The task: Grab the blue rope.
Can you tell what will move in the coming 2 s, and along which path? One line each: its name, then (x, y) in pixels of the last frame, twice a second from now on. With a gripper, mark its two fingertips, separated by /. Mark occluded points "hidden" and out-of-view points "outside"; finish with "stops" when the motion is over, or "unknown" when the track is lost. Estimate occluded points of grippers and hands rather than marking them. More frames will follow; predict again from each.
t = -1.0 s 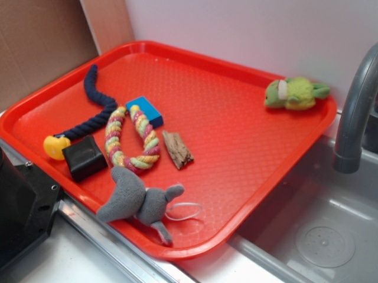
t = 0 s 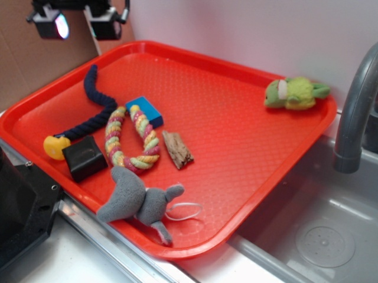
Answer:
black robot gripper: (59, 38)/(102, 38) (58, 82)/(98, 66) (73, 110)/(110, 93) (95, 100)/(122, 90) (89, 98)/(105, 96)

